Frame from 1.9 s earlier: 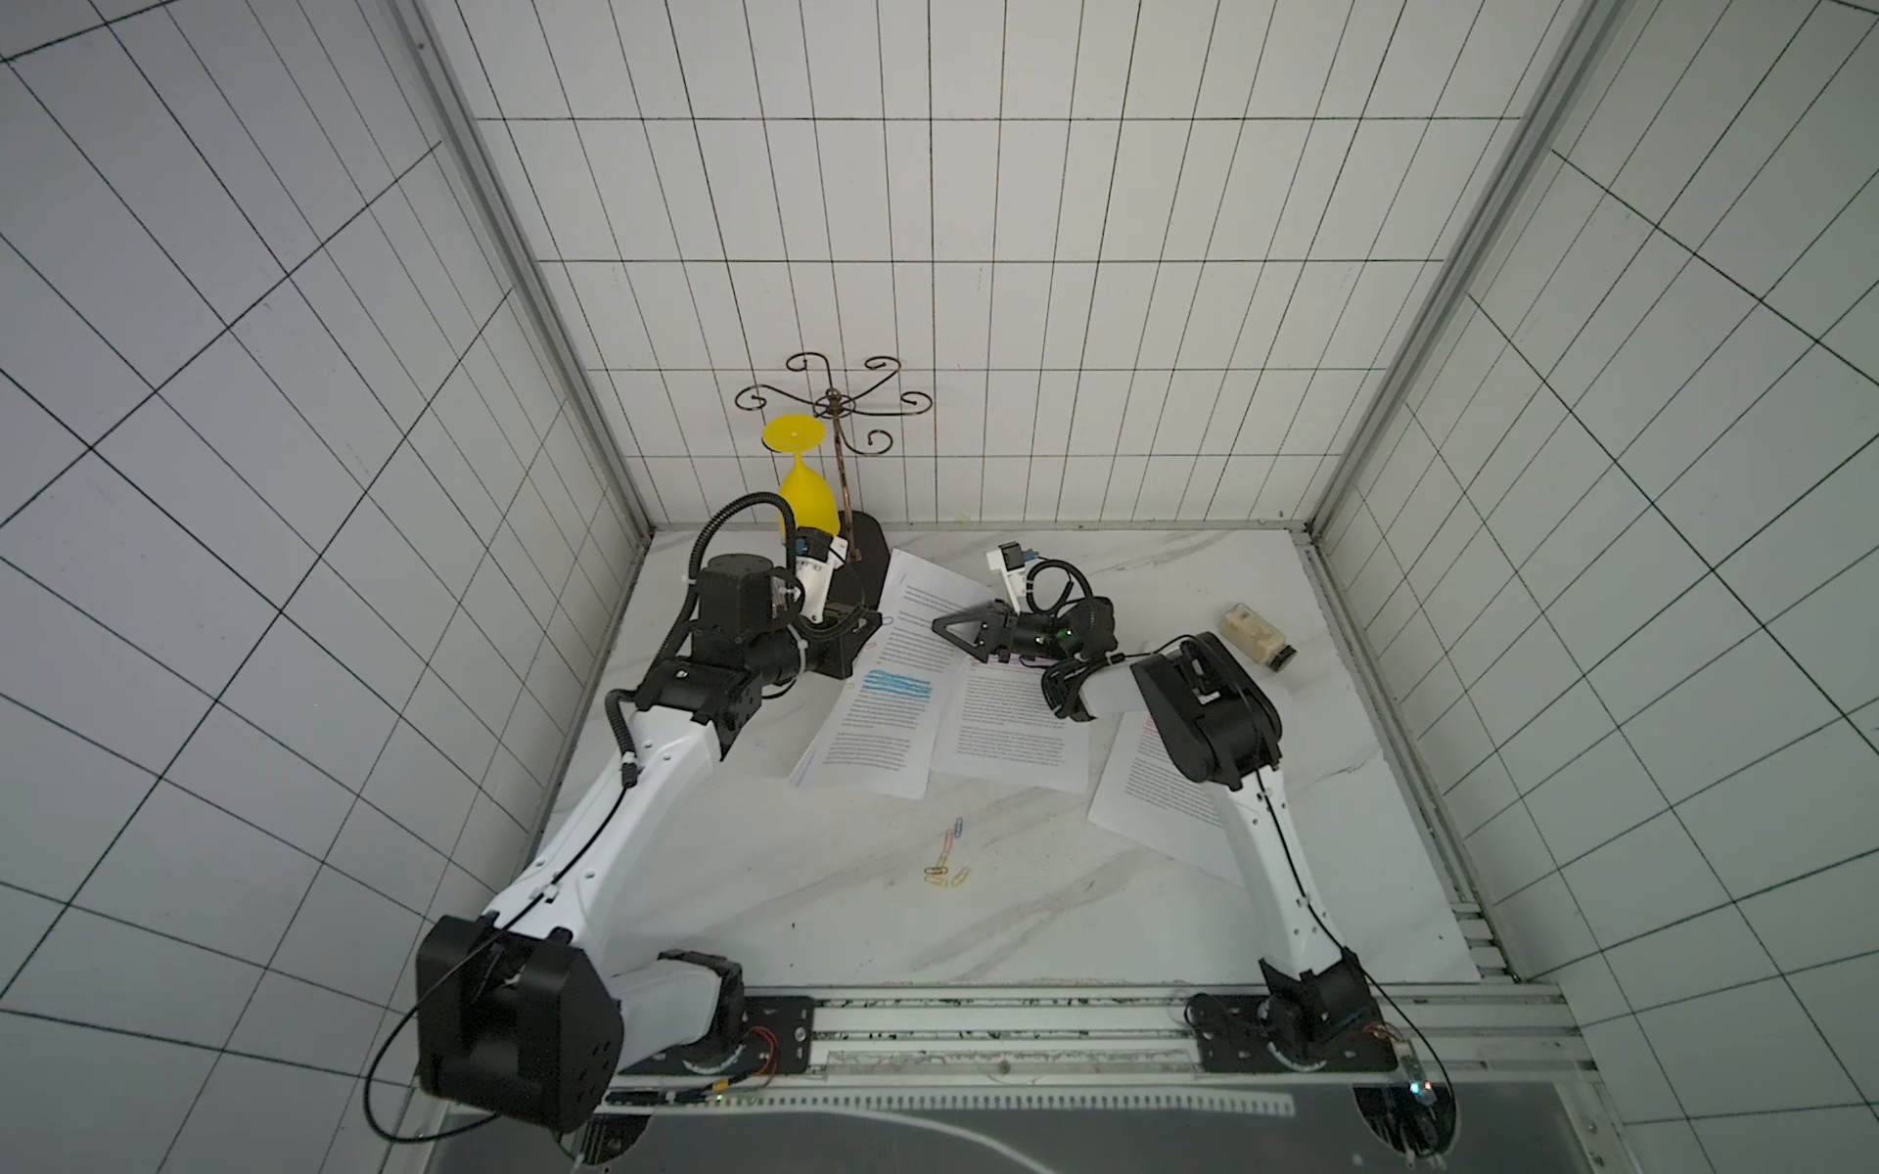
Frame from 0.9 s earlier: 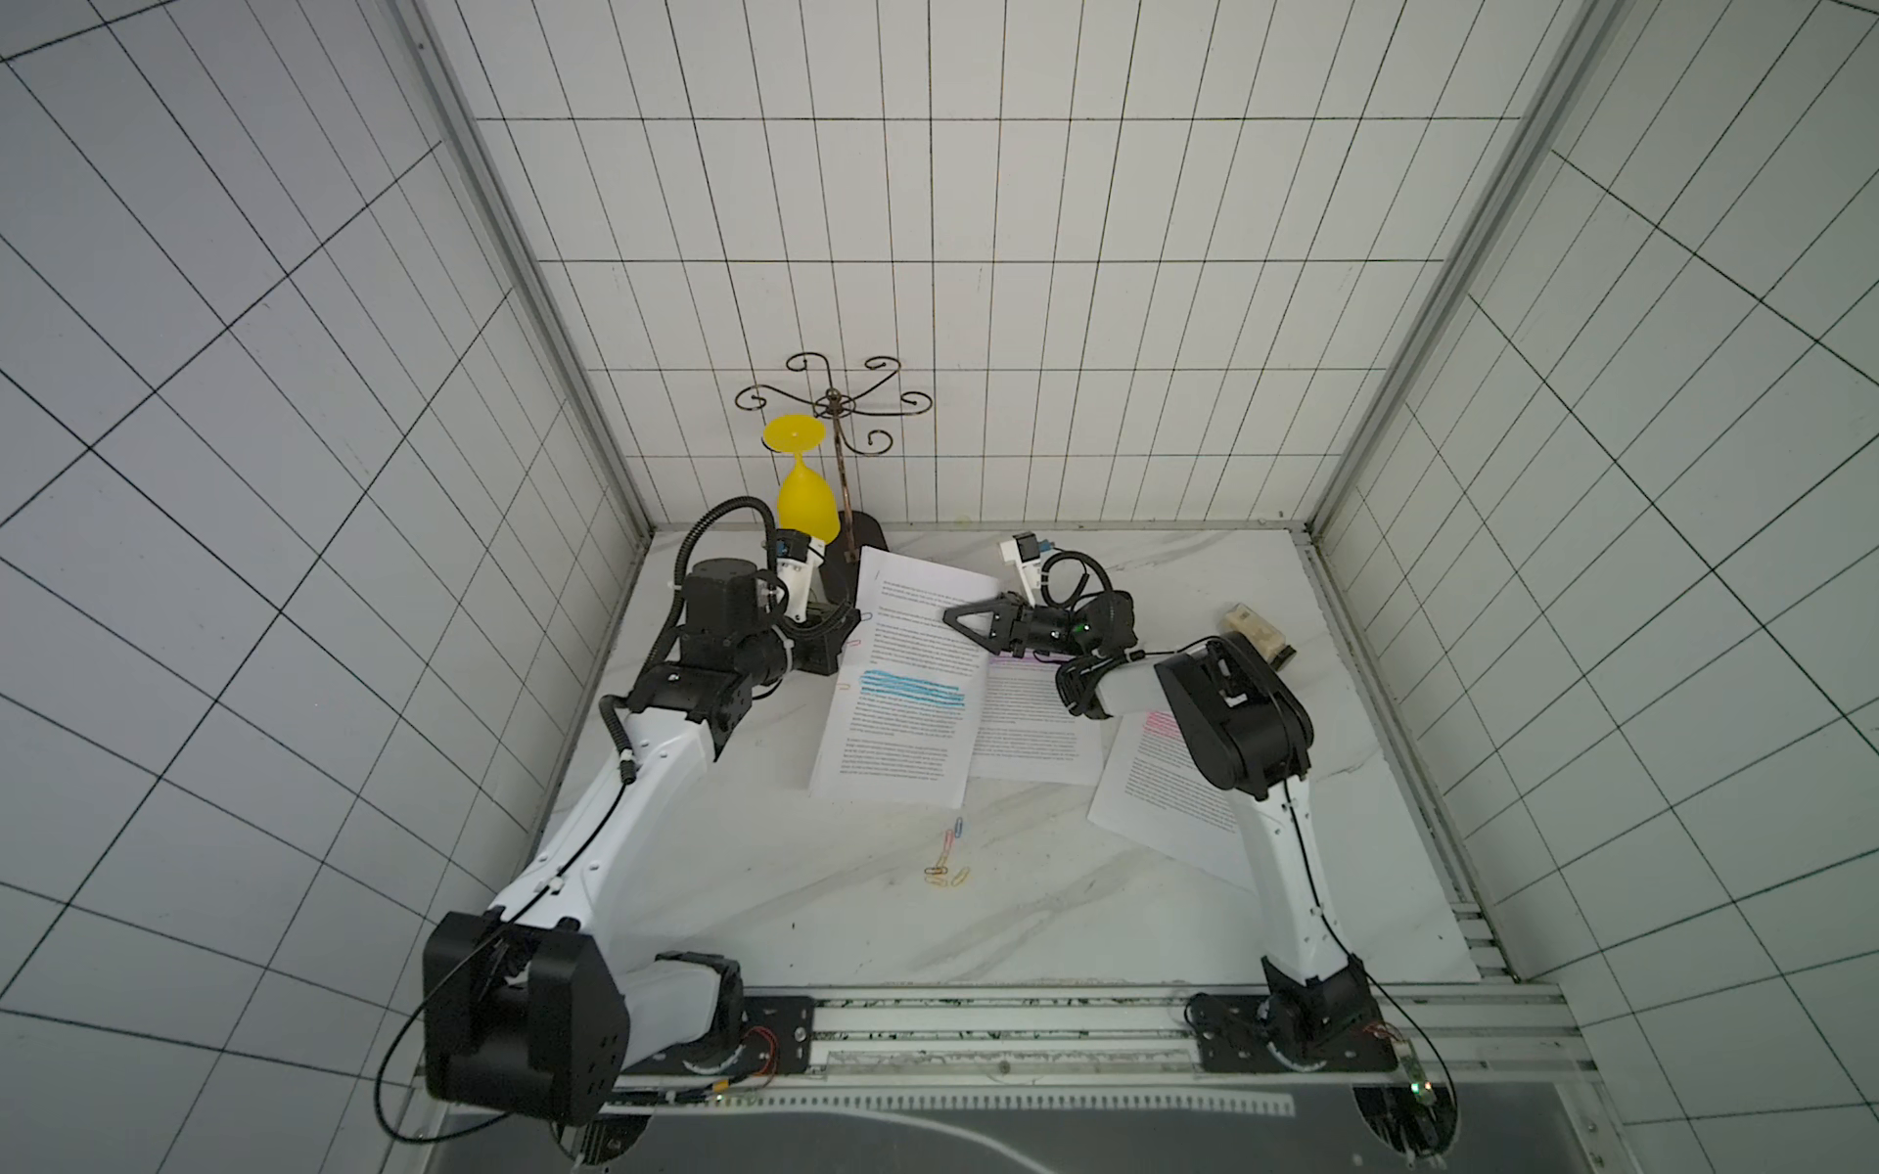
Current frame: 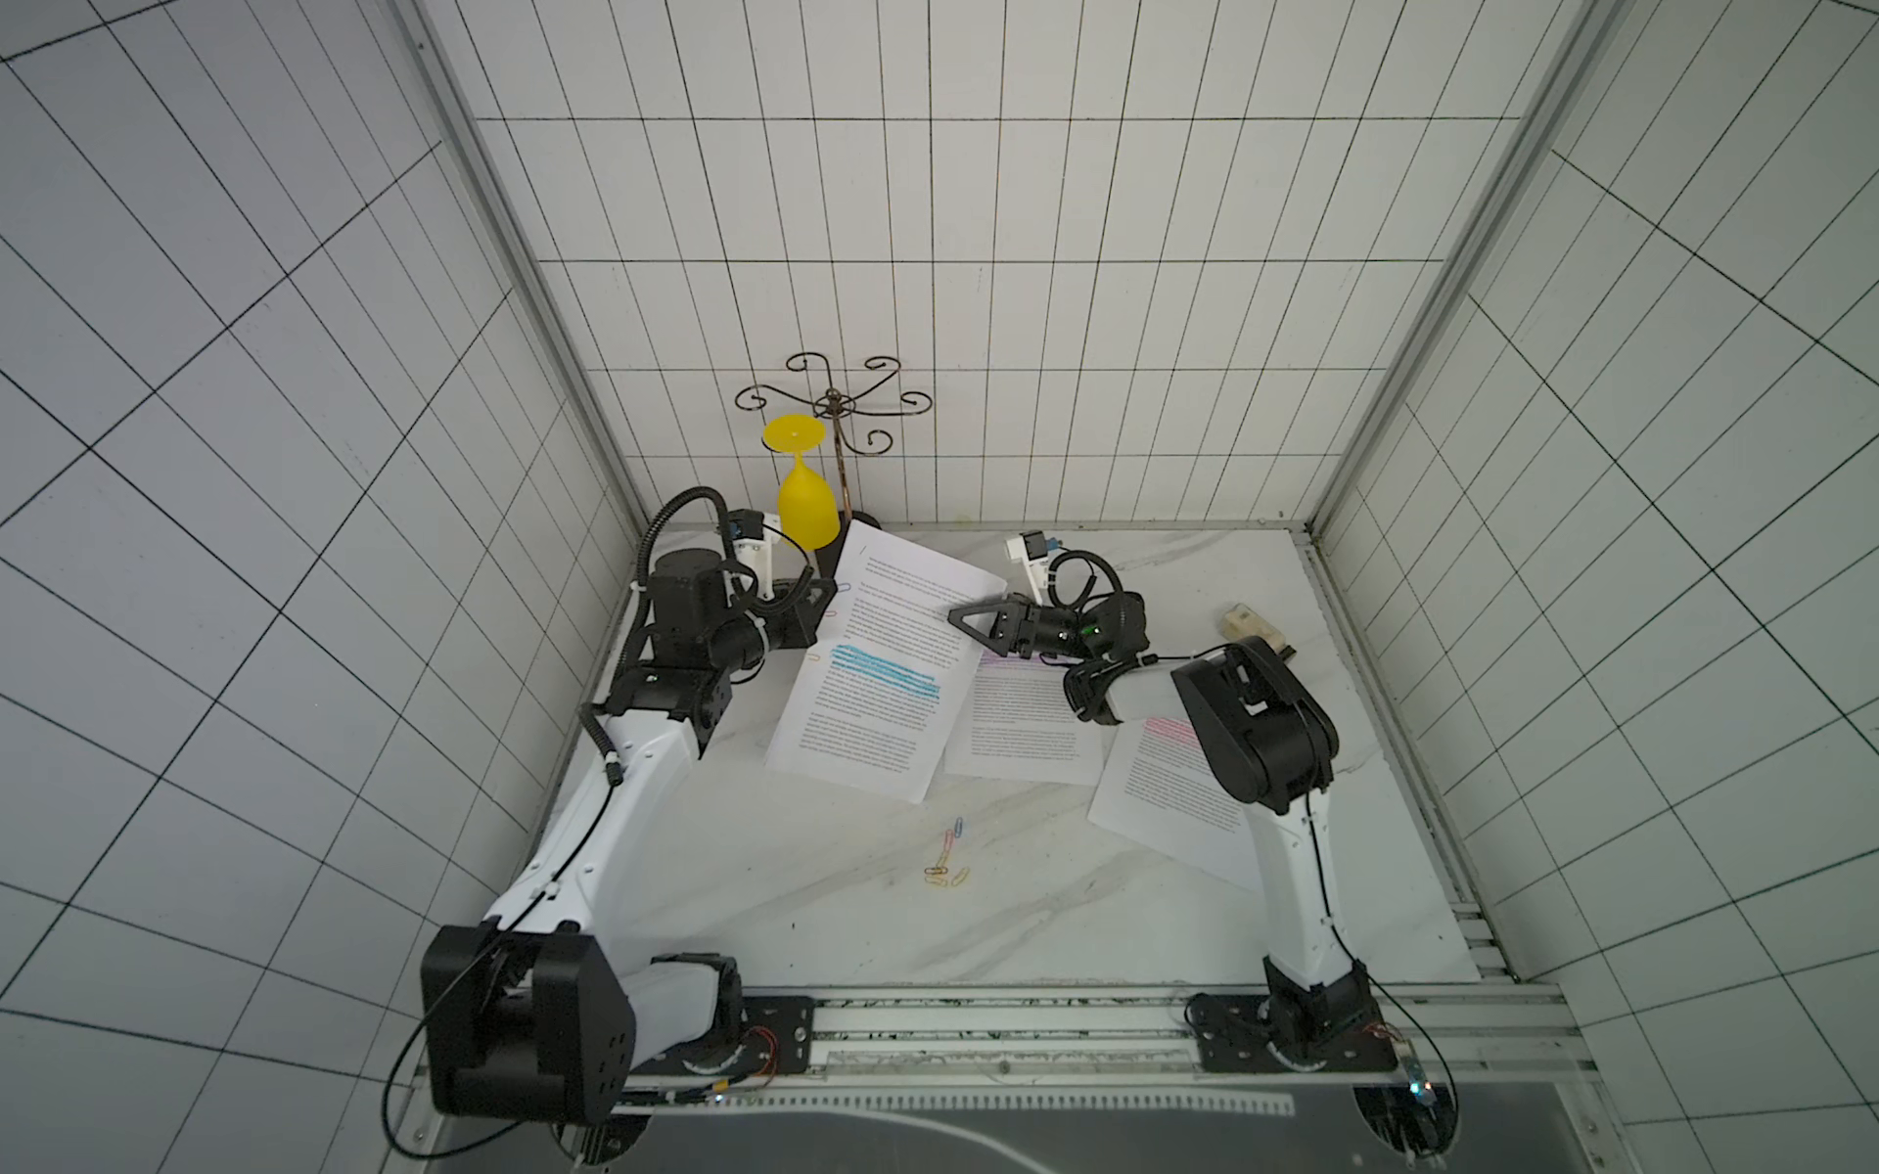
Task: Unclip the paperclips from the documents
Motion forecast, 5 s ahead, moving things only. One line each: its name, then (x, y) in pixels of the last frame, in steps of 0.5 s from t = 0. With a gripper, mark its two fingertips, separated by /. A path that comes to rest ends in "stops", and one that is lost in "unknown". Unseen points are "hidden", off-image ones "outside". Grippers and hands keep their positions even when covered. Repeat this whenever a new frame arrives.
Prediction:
document with blue highlighting: (884, 663) (875, 654) (873, 643) (886, 636) (894, 644) (919, 639) (927, 650) (930, 667) (922, 659) (939, 642) (948, 630)
pink paperclip: (810, 652) (799, 642) (793, 636) (799, 640) (809, 650) (853, 640) (855, 658) (846, 684) (831, 679) (846, 668) (854, 656)
robot's left gripper: (833, 585)/(834, 585) (820, 583)/(821, 583) (809, 554)/(809, 554) (814, 570)/(814, 570) (813, 576)/(814, 575) (825, 607)/(854, 596) (856, 613)/(878, 608) (900, 627)/(900, 627) (887, 621)/(888, 621) (896, 596)/(896, 597) (905, 612)/(905, 612)
robot's right gripper: (950, 614)/(943, 605) (943, 611)/(937, 604) (932, 616)/(925, 608) (932, 600)/(930, 597) (933, 594)/(933, 594) (937, 590)/(937, 589) (945, 601)/(944, 601) (956, 613)/(955, 613) (1000, 626)/(986, 600) (1001, 641)/(988, 615) (1009, 613)/(1008, 611)

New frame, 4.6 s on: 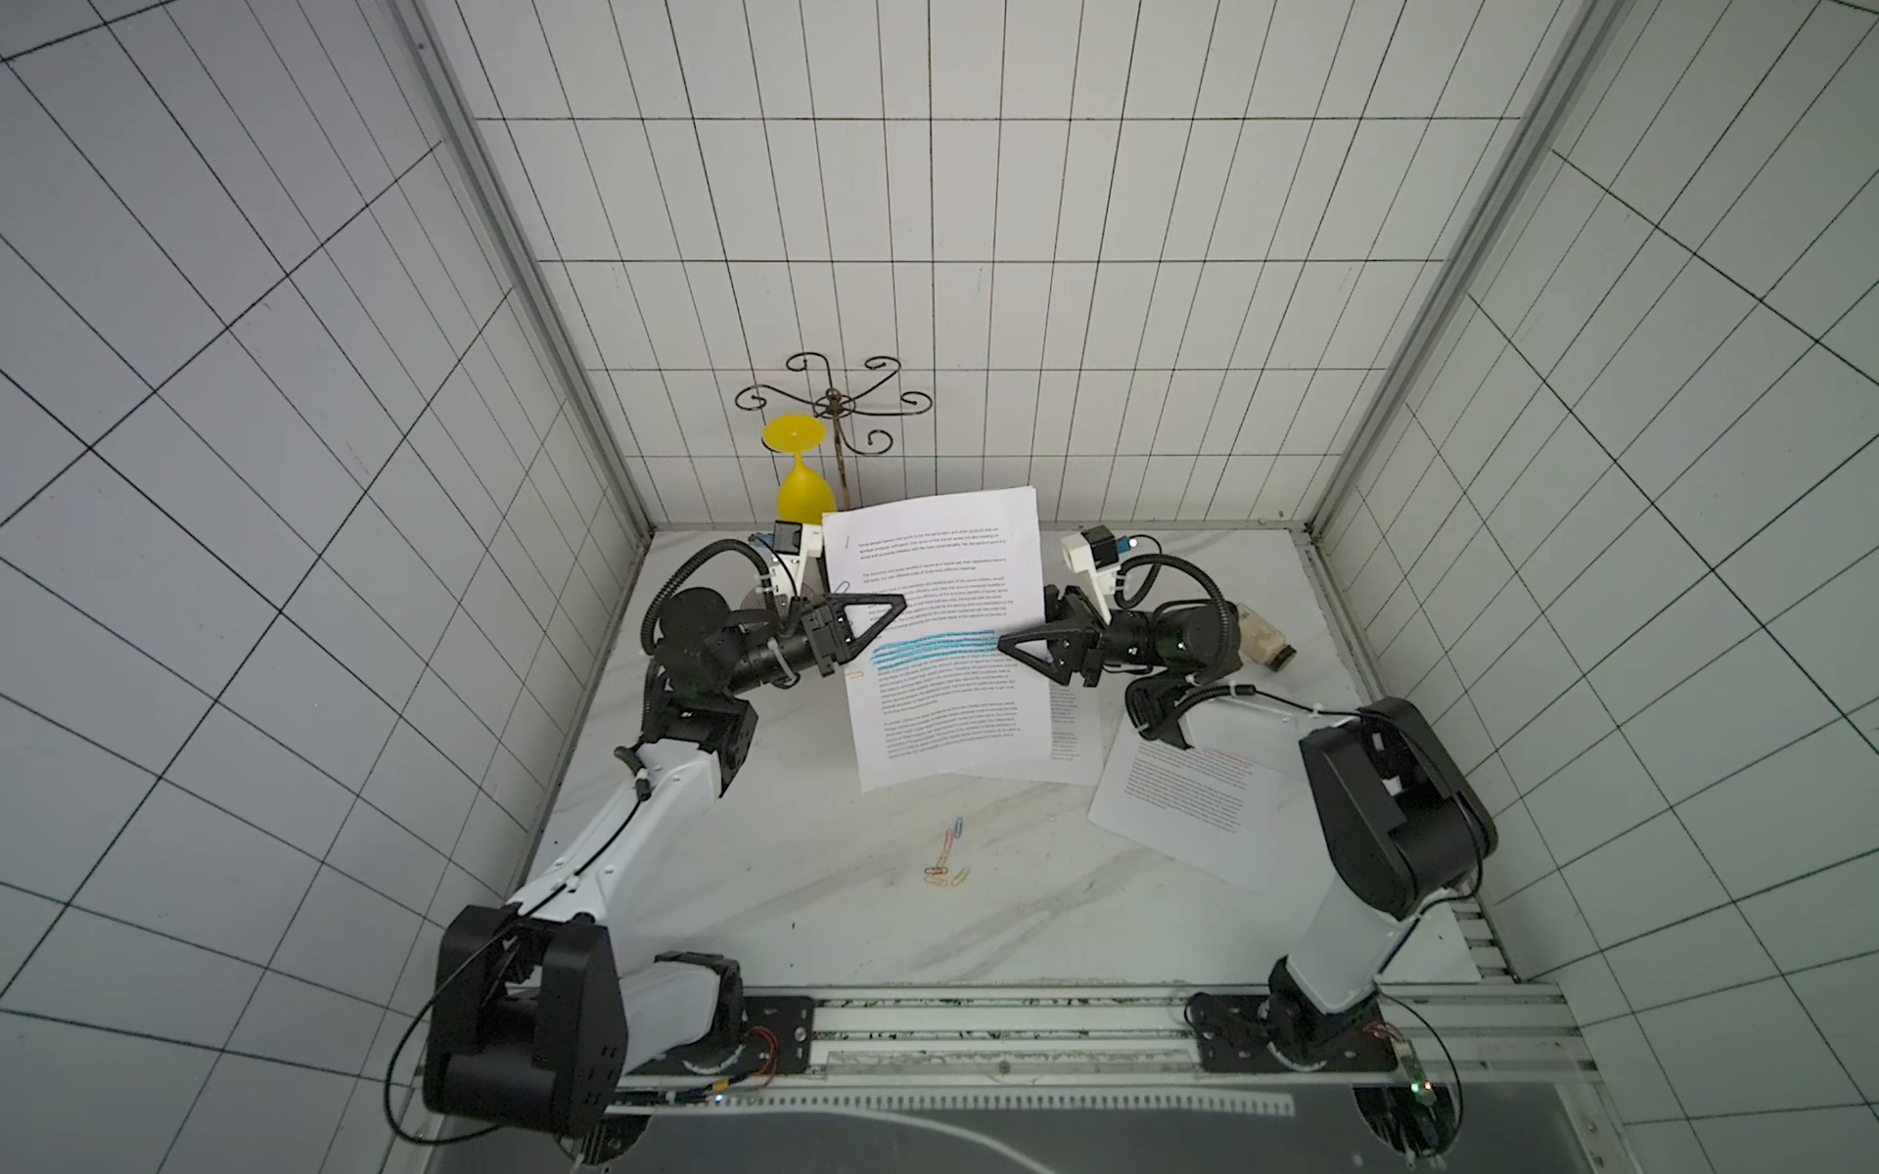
document with blue highlighting: (943, 640) (949, 628) (962, 629) (974, 641) (980, 646) (1082, 621) (1065, 615) (1063, 619) (1069, 624) (1061, 625) (1019, 664)
blue paperclip: (834, 581) (838, 590) (858, 589) (877, 582) (883, 589) (870, 593) (916, 774) (954, 849) stops
pink paperclip: (843, 622) (847, 622) (865, 615) (883, 613) (886, 624) (1049, 584) (1008, 575) (1004, 578) (1014, 583) (1000, 579) (927, 630)
pink paperclip: (849, 666) (855, 655) (872, 643) (886, 650) (889, 668) (1049, 617) (1008, 607) (1002, 608) (1013, 612) (1000, 611) (938, 668)
robot's left gripper: (901, 599)/(901, 599) (906, 611)/(907, 611) (891, 602)/(903, 605) (884, 583)/(885, 583) (884, 586)/(885, 586) (870, 586)/(870, 586) (931, 829)/(931, 829) (960, 853)/(961, 853) (954, 838)/(981, 844) (889, 641)/(930, 653) (936, 599)/(963, 624)
robot's right gripper: (1001, 639)/(989, 615) (1011, 611)/(1010, 609) (1034, 599)/(1033, 597) (1039, 616)/(1038, 614) (1048, 611)/(1048, 609) (1090, 588)/(1090, 587) (1097, 590)/(1097, 589) (1095, 599)/(1095, 598) (1093, 605)/(1094, 604) (1093, 608)/(1094, 607) (1069, 652)/(1069, 649)

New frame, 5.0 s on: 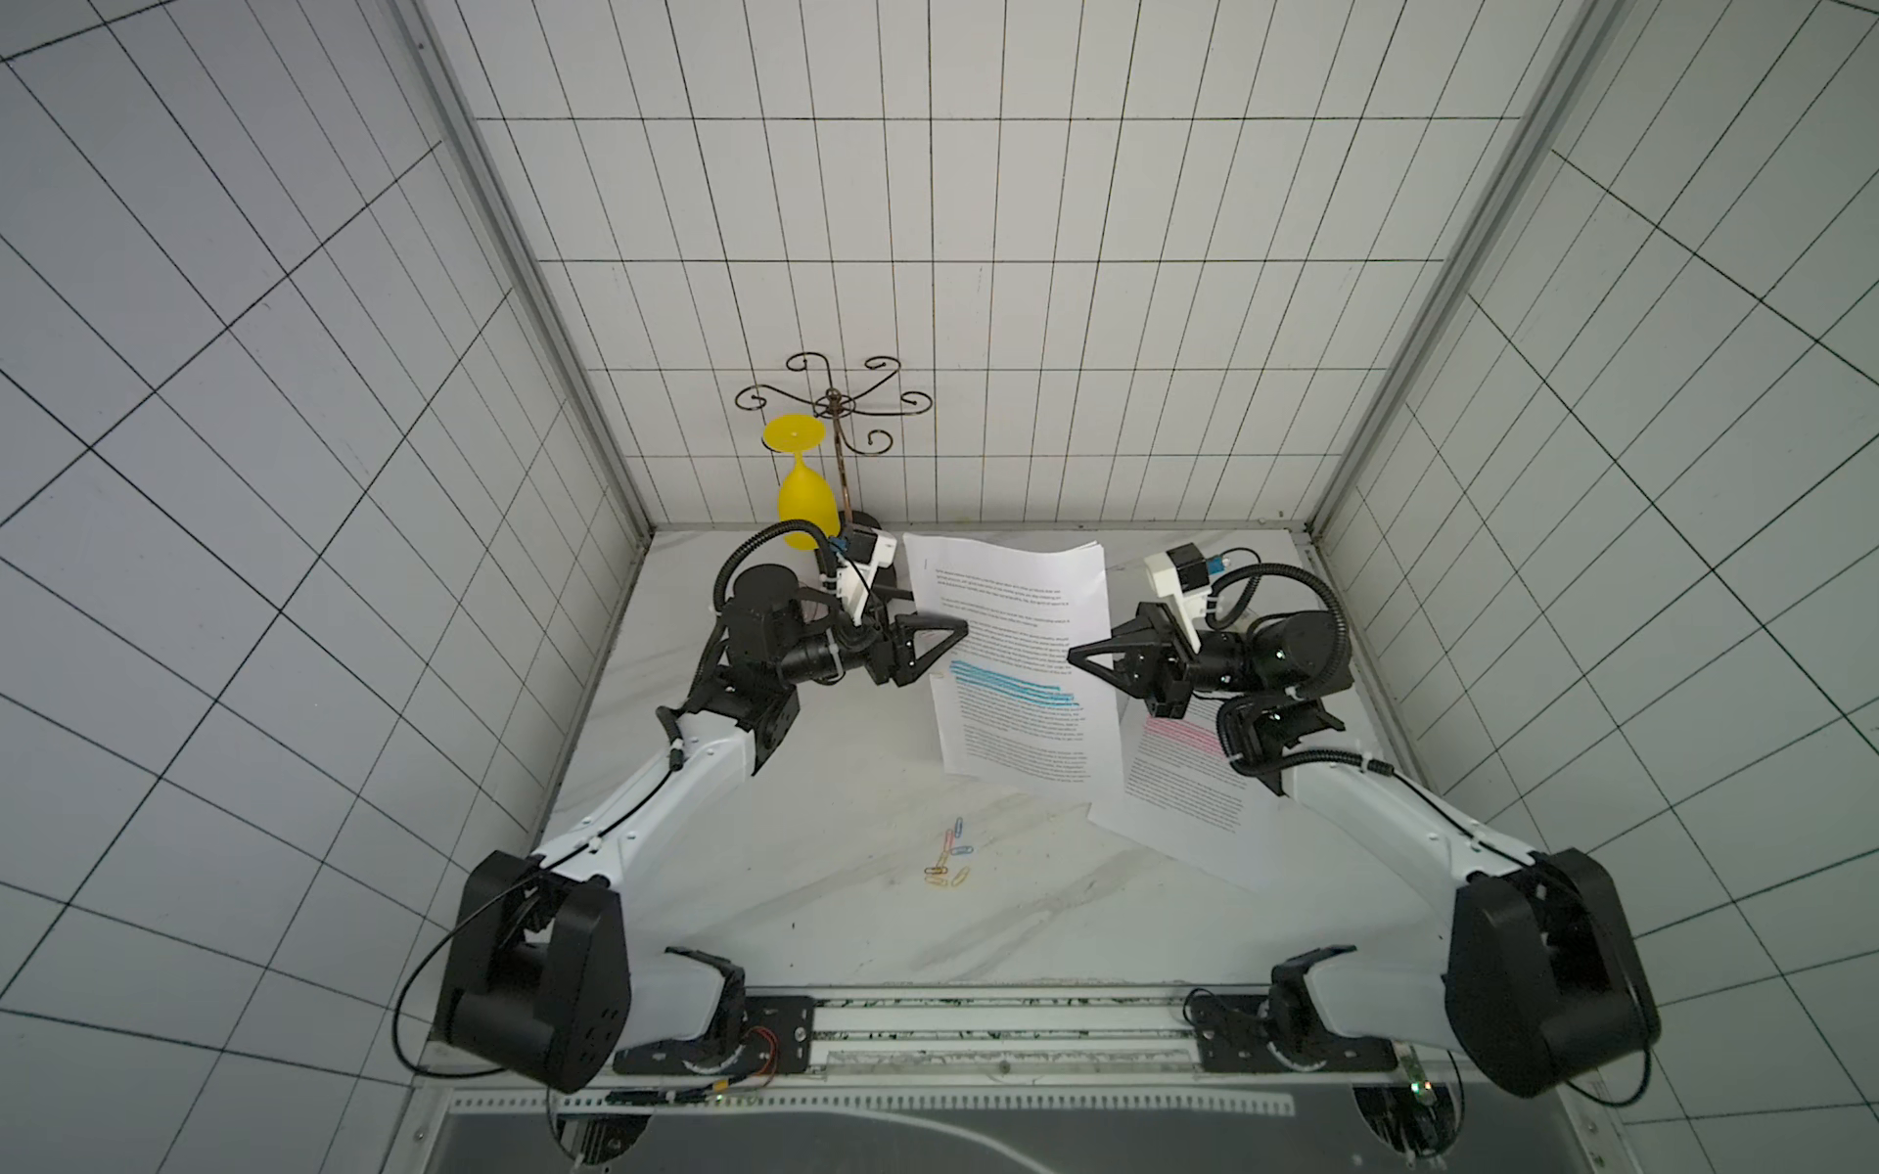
document with blue highlighting: (1016, 666) (1010, 675) (1010, 663) (1012, 663) (1022, 666) (1130, 634) (1080, 640) (1090, 650) (1073, 687) (1039, 703) (1020, 699)
pink paperclip: (922, 634) (913, 643) (914, 640) (922, 642) (931, 657) (893, 707) (928, 851) stops
pink paperclip: (934, 672) (922, 687) (923, 678) (926, 680) (931, 696) (1104, 625) (1010, 631) (1030, 638) (1019, 670) (975, 696) (946, 702)
robot's left gripper: (937, 601)/(964, 626) (957, 634)/(960, 639) (940, 637)/(946, 643) (931, 641)/(933, 643) (931, 653)/(931, 654) (895, 710)/(895, 710) (928, 854)/(929, 854) (912, 846)/(938, 843) (909, 730)/(941, 735) (906, 644)/(944, 664) (925, 655)/(954, 677)
robot's right gripper: (1069, 653)/(1068, 651) (1067, 652)/(1066, 649) (1071, 643)/(1071, 641) (1075, 639)/(1075, 637) (1086, 630)/(1086, 628) (1127, 608)/(1128, 607) (1124, 623)/(1125, 622) (1119, 635)/(1119, 634) (1088, 662)/(1088, 660) (1061, 691)/(1060, 689) (1062, 695)/(1061, 693)

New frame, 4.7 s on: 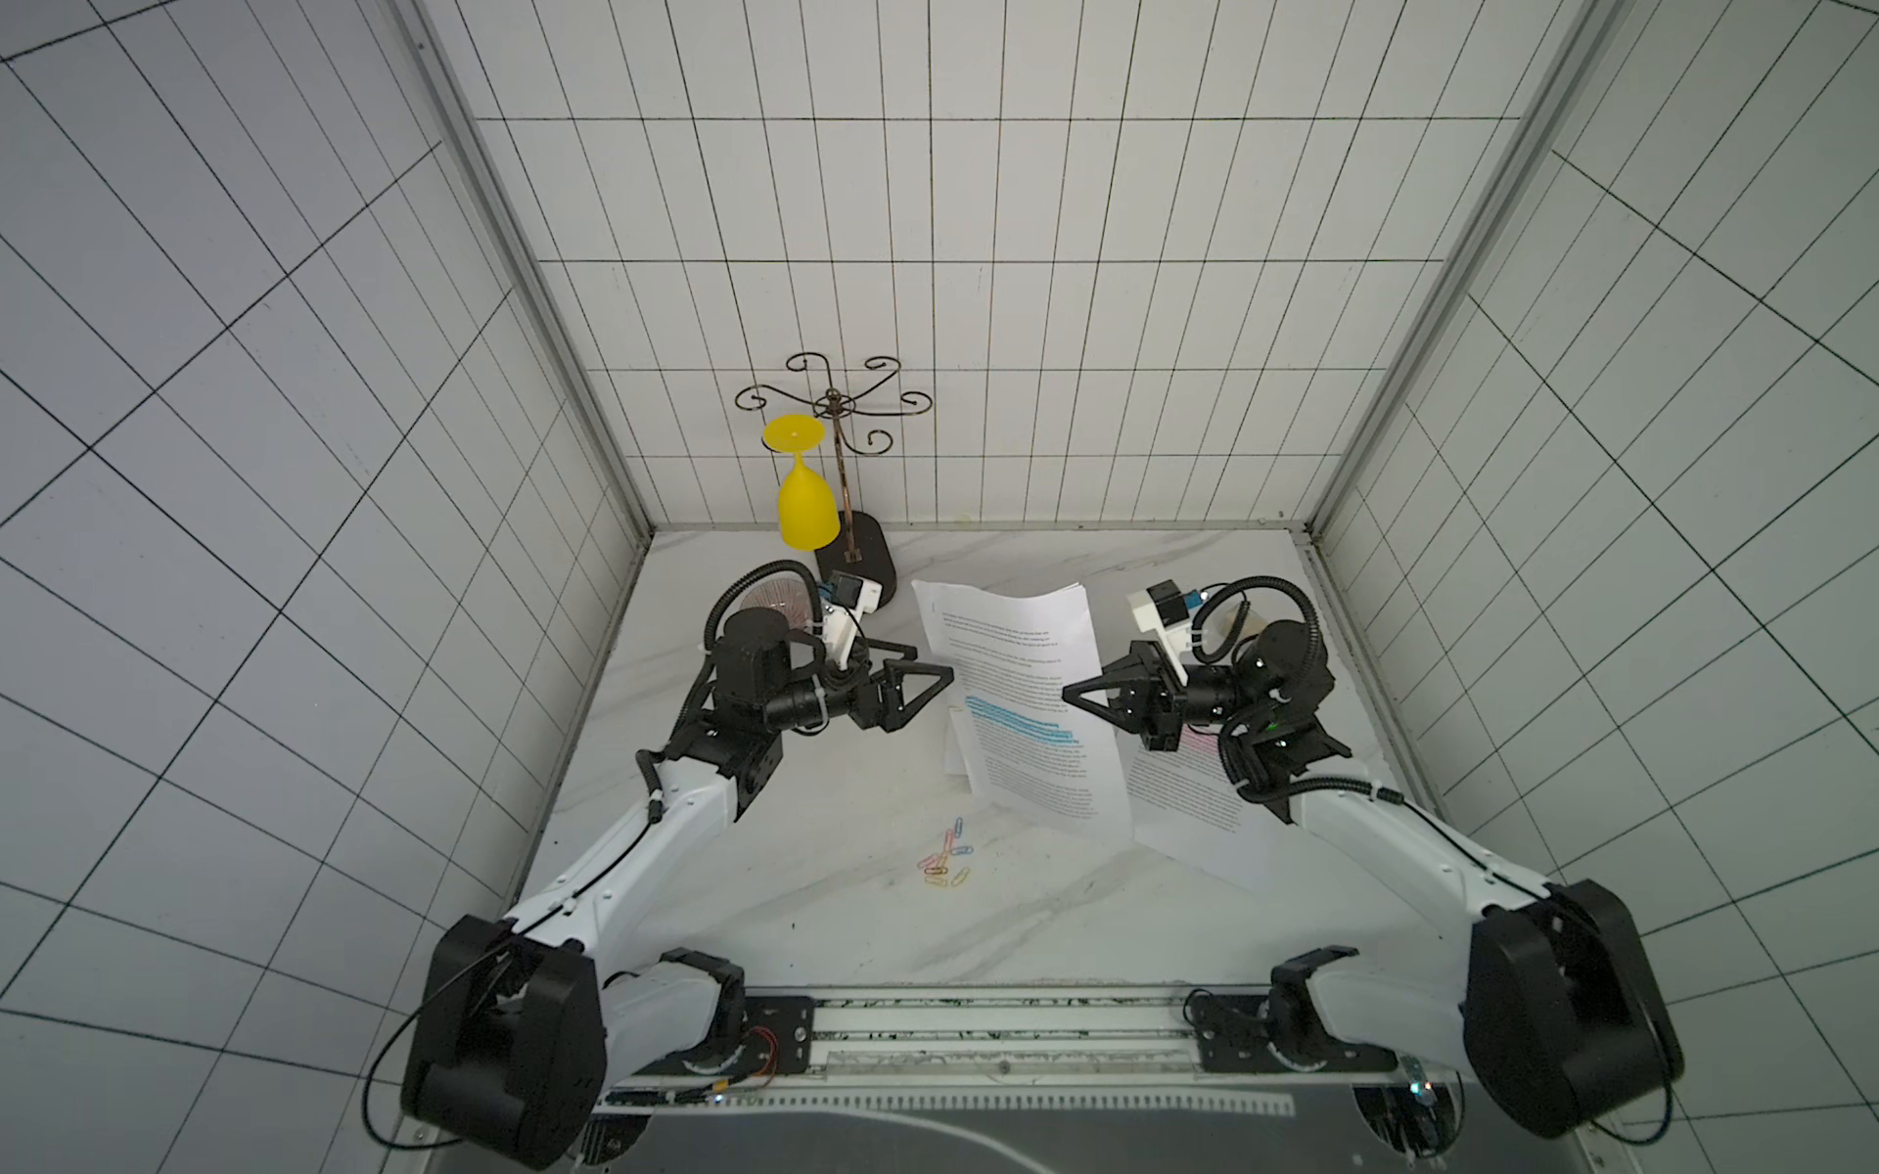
document with blue highlighting: (1025, 707) (1017, 693) (1009, 678) (1006, 669) (1012, 666) (1021, 665) (1014, 675) stops
robot's left gripper: (916, 652)/(950, 673) (931, 661)/(956, 684) (944, 694)/(951, 701) (937, 695)/(940, 697) (930, 692)/(932, 694) (923, 685)/(936, 693) (920, 658)/(944, 677) (933, 684)/(940, 690) stops
robot's right gripper: (1062, 693)/(1062, 691) (1063, 683)/(1062, 681) (1058, 664)/(1058, 662) stops

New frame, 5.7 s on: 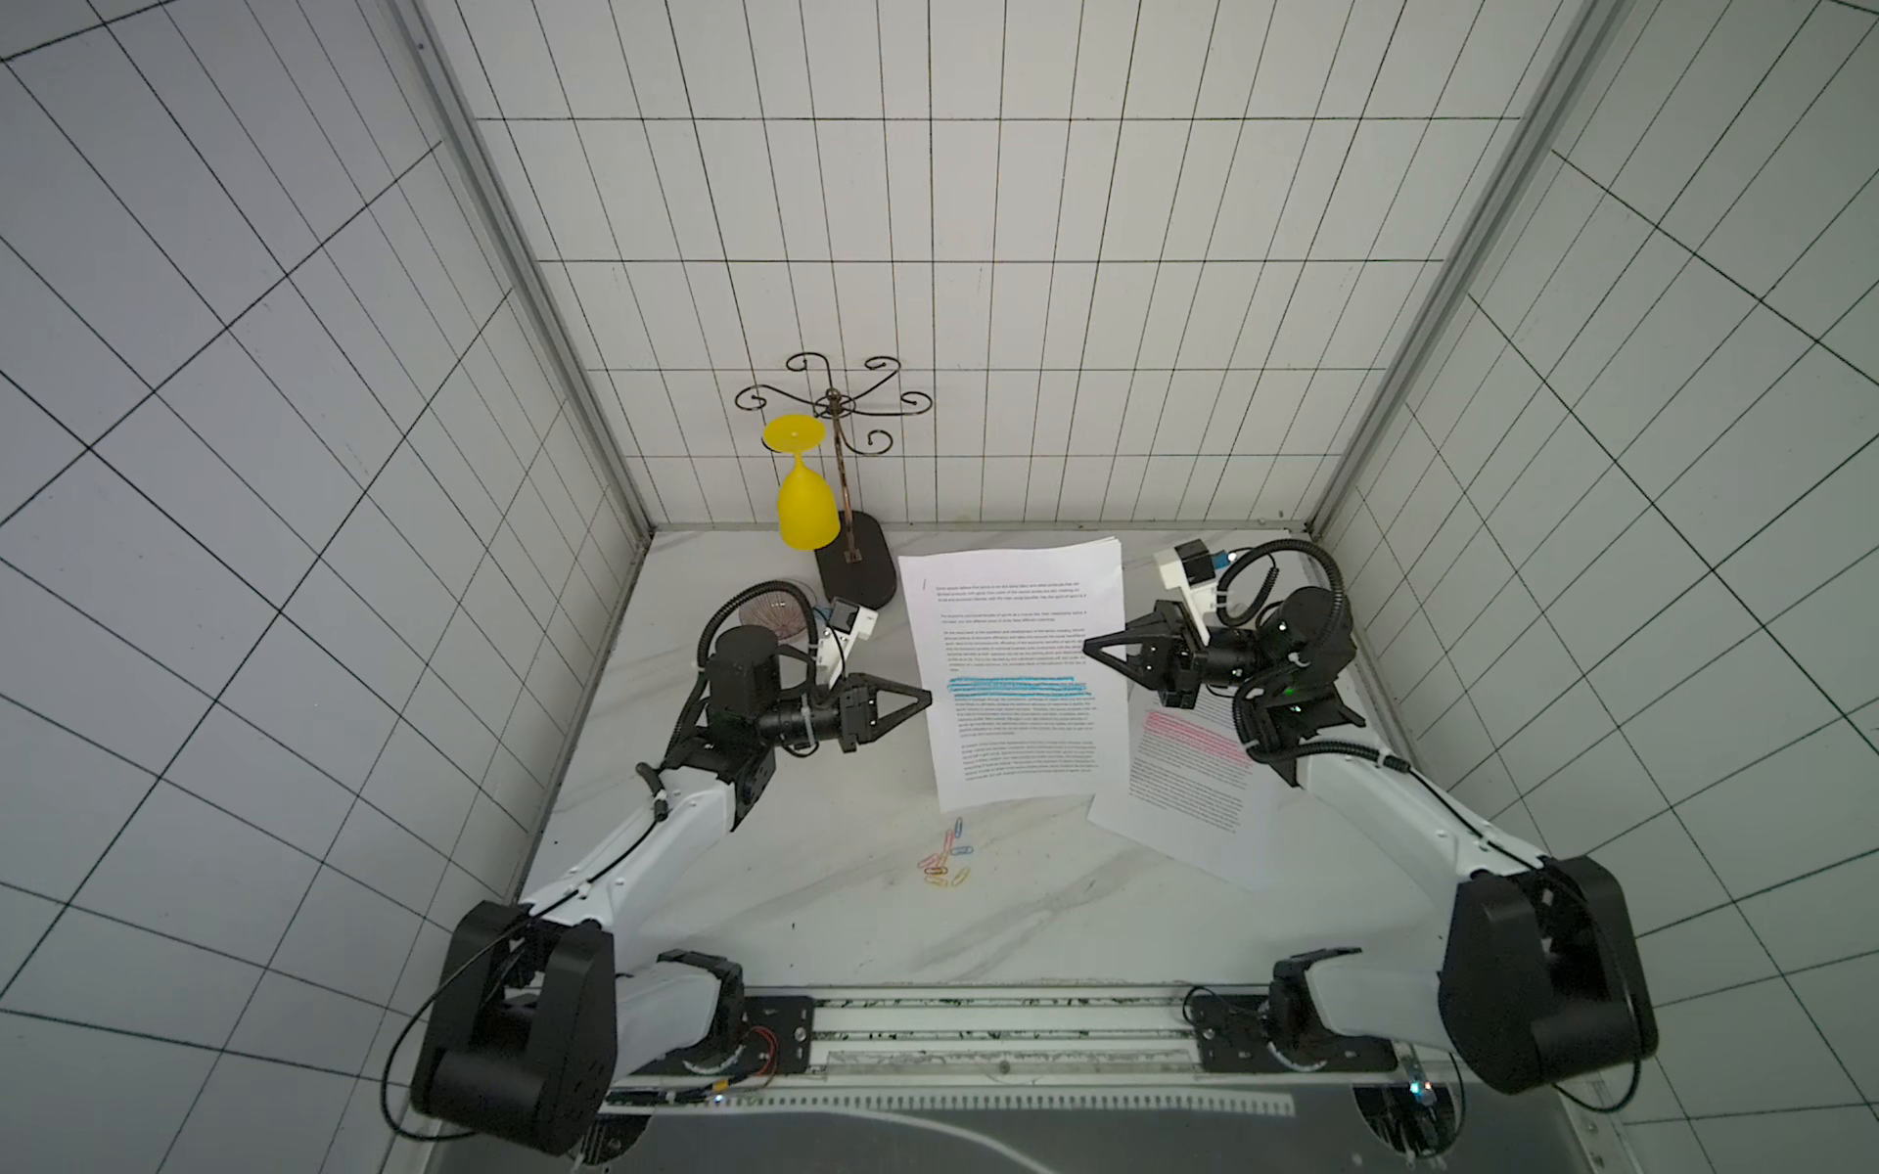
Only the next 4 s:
document with blue highlighting: (1022, 672) (1101, 628) (1079, 628) (1019, 672) (925, 679) (883, 680) (875, 692) stops
pink paperclip: (928, 699) (894, 775) (926, 833) (913, 863) stops
robot's left gripper: (927, 696)/(927, 696) (891, 770)/(892, 769) (903, 845)/(928, 837) (874, 763)/(912, 761) (820, 707)/(865, 705) (811, 704)/(857, 703) (765, 689)/(839, 685) (728, 693)/(798, 684) (741, 664)/(809, 662)
robot's right gripper: (1087, 643)/(1087, 641) (1121, 613)/(1121, 611) (1119, 618)/(1120, 616) (1030, 655)/(1030, 654) (937, 640)/(938, 639) (913, 642)/(914, 641) (913, 629)/(962, 623) (1127, 580)/(1194, 572) (1187, 668)/(1257, 667)

